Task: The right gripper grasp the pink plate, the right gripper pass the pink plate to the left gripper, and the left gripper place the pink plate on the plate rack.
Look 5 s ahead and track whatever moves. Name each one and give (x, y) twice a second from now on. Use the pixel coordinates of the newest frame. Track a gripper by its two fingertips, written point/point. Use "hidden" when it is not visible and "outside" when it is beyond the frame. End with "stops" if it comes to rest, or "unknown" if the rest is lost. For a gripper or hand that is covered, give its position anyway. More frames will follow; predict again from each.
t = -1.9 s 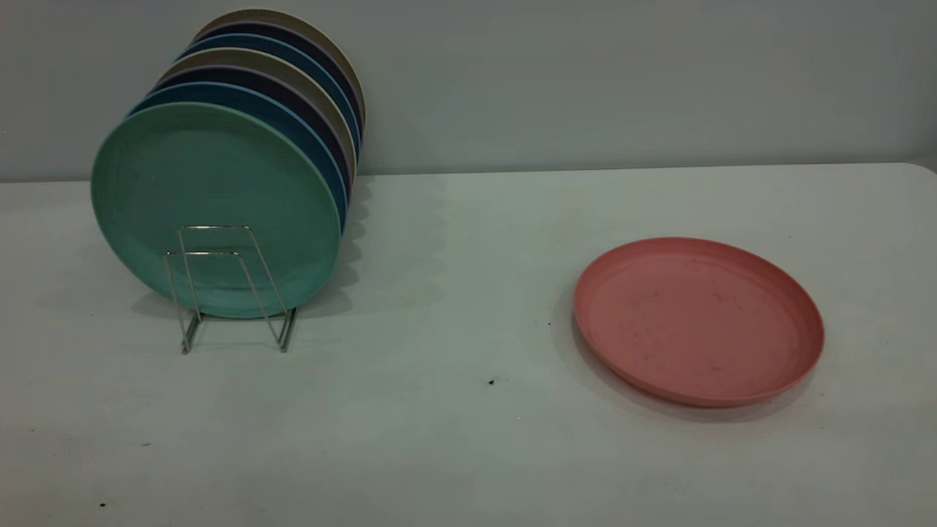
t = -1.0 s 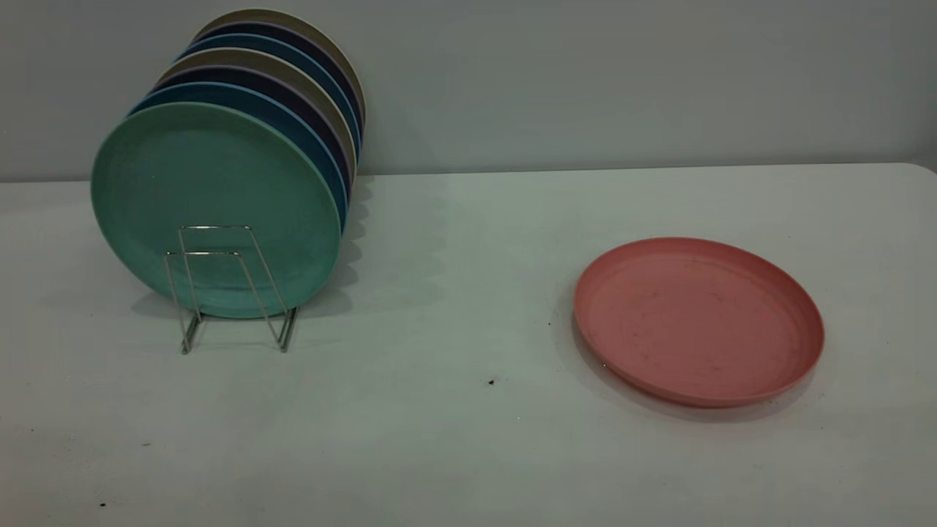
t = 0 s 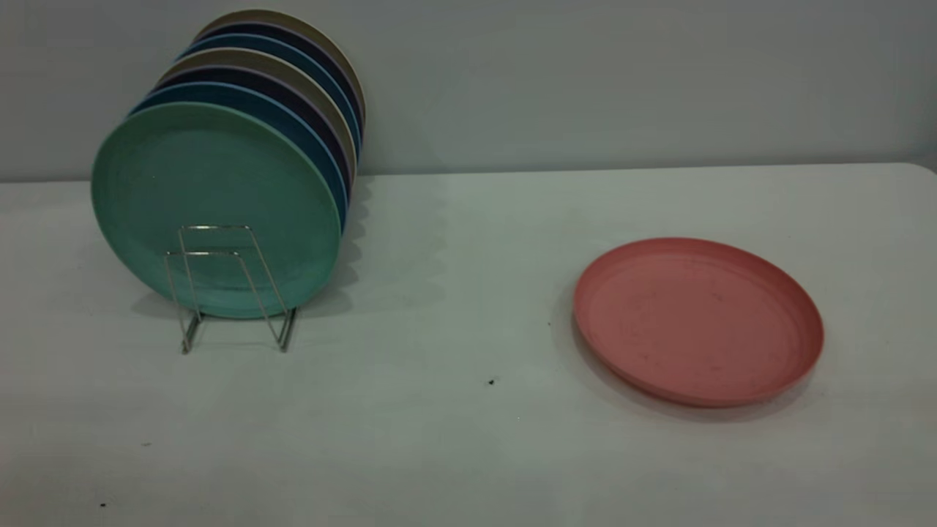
pink plate: (698, 321) (698, 321) (698, 321) (698, 321) (695, 324) (693, 326) (687, 326) (676, 325) (653, 290) (610, 260) (565, 236)
robot's left gripper: outside outside (3, 4)/outside (309, 128)/(356, 123) (438, 211)/(488, 211) (443, 214)/(493, 212) (443, 215)/(493, 213) (443, 209)/(493, 208) (449, 183)/(502, 177) (458, 181)/(512, 169) (468, 196)/(513, 183)
robot's right gripper: outside outside (914, 154)/outside (831, 235)/(879, 248) (798, 295)/(836, 317) (775, 314)/(810, 337) (768, 319)/(796, 338) (780, 333)/(783, 335) (760, 319)/(761, 320) (722, 282)/(723, 283) (659, 260)/(659, 261)

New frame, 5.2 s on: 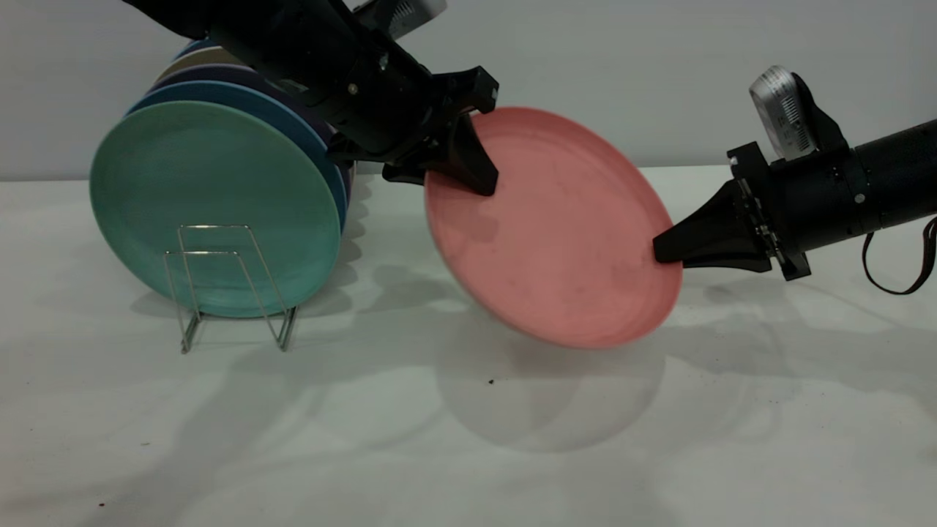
pink plate: (553, 227) (448, 171) (342, 116) (252, 84) (181, 82) (141, 89) (140, 104) (146, 123) (160, 157) (166, 172) (186, 216)
robot's left gripper: (483, 192)/(497, 189) (480, 178)/(489, 176) (390, 148)/(397, 146) outside outside (134, 10)/(130, 20) (136, 17)/(134, 27) (144, 30)/(141, 41) (159, 73)/(156, 83) (161, 68)/(155, 92) (157, 50)/(151, 94)
robot's right gripper: (656, 253)/(657, 253) (650, 188)/(661, 209) outside outside outside outside outside outside outside stops

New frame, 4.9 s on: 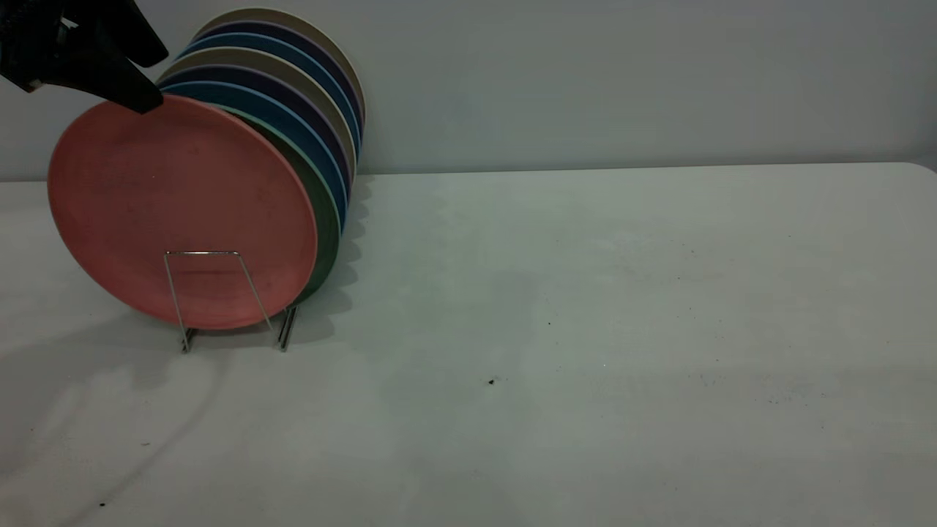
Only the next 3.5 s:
pink plate: (183, 212) (202, 234) stops
robot's left gripper: (161, 58)/(154, 102) outside outside outside outside outside outside outside

